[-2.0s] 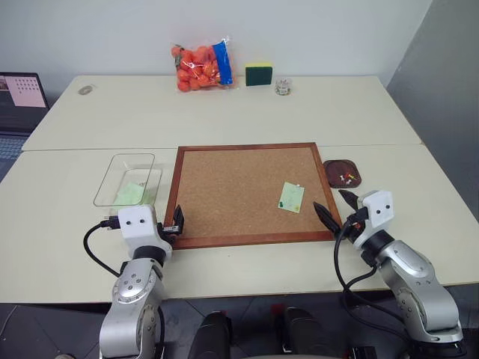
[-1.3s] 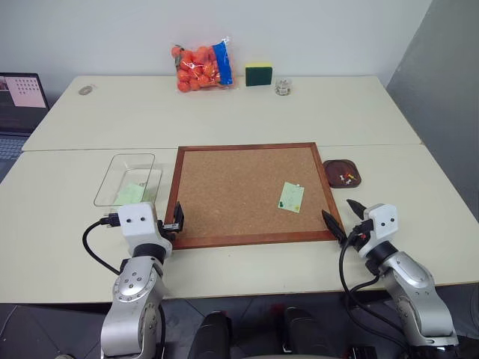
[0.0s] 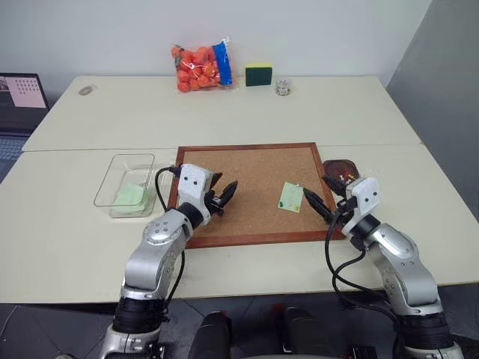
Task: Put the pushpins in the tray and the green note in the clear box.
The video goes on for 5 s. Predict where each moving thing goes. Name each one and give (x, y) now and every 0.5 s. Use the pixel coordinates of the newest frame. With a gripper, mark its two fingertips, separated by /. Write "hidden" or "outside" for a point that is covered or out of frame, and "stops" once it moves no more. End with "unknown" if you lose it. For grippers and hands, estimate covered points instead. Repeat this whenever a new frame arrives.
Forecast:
white pushpin: (298, 185) (298, 185) (300, 186) (300, 186) (299, 184) (298, 181) (297, 179) (295, 190) (302, 177) (305, 174) hidden
left gripper: (222, 173)/(238, 180) (235, 186)/(238, 189) (235, 193)/(237, 195) stops
right gripper: (302, 188)/(322, 177) (293, 187)/(308, 177) (289, 187)/(304, 178) (289, 190)/(303, 181) (292, 186)/(300, 181) (294, 182)/(298, 178) (295, 179)/(297, 177) (293, 190)/(296, 188) (300, 177)/(302, 174) (321, 171)/(324, 169) (346, 167)/(350, 165)

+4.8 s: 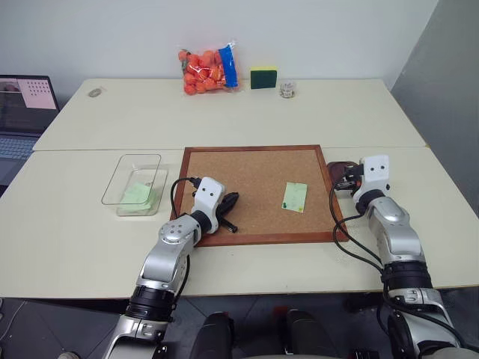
right gripper: (347, 168)/(350, 166) (345, 167)/(350, 165) (324, 184)/(336, 174) (299, 206)/(317, 188) (294, 209)/(304, 197) (292, 209)/(297, 203) (297, 202)/(299, 199) (328, 179)/(331, 177) (348, 168)/(351, 166) (346, 170)/(354, 167) (341, 172)/(362, 165)

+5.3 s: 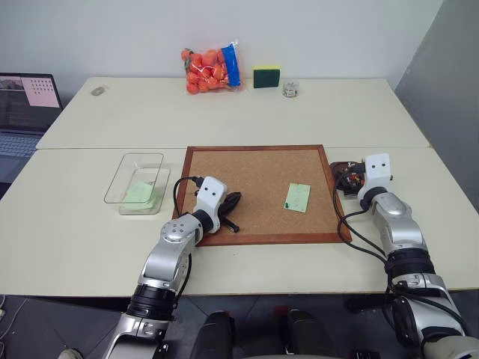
green paper note: (297, 197) (297, 197) (297, 197) (297, 197) (296, 197) (297, 198) (296, 194) (294, 191) (292, 190) (286, 193) (279, 197)
green pushpin: (287, 205) (287, 205) (287, 205) (286, 205) (285, 205) (285, 205) (285, 196) (284, 190) (283, 190) (278, 194) (272, 197)
left gripper: (240, 192)/(242, 194) (240, 192)/(241, 194) (239, 192)/(241, 194) (239, 193)/(240, 195) (238, 193)/(239, 195) (239, 193)/(240, 196) (240, 194)/(242, 196) (249, 187)/(253, 202) (263, 176)/(269, 212) (268, 185)/(275, 214) (272, 195)/(280, 215)
right gripper: (338, 173)/(367, 164) (317, 182)/(343, 168) (291, 196)/(312, 177) (276, 211)/(290, 192) (279, 208)/(286, 199) (282, 205)/(284, 202) (282, 196)/(284, 193) (282, 190)/(284, 187) (281, 191)/(282, 188) (275, 194)/(276, 191) (269, 198)/(270, 195)

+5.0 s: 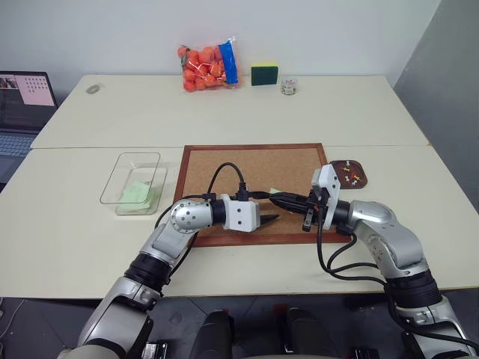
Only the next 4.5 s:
green paper note: (279, 197) (277, 198) (274, 195) (275, 190) (281, 177) (279, 176) (236, 149) (155, 127) (115, 141) hidden
green pushpin: (272, 197) (276, 190) (280, 180) (288, 170) hidden hidden hidden hidden hidden hidden
left gripper: (272, 195)/(280, 215) (272, 194)/(276, 205) (271, 190)/(271, 195) (274, 185)/(273, 187) (282, 178)/(283, 181) (280, 177)/(280, 180) (236, 153)/(238, 155) (154, 134)/(156, 134) (116, 147)/(133, 146) (118, 150)/(162, 147)
right gripper: (269, 198)/(270, 195) (272, 190)/(274, 187) (277, 180)/(279, 177) (297, 168)/(299, 166) (340, 163)/(344, 160) (334, 164)/(345, 159) (302, 168)/(323, 150) (267, 176)/(285, 149) (262, 174)/(280, 146) (264, 173)/(283, 147)

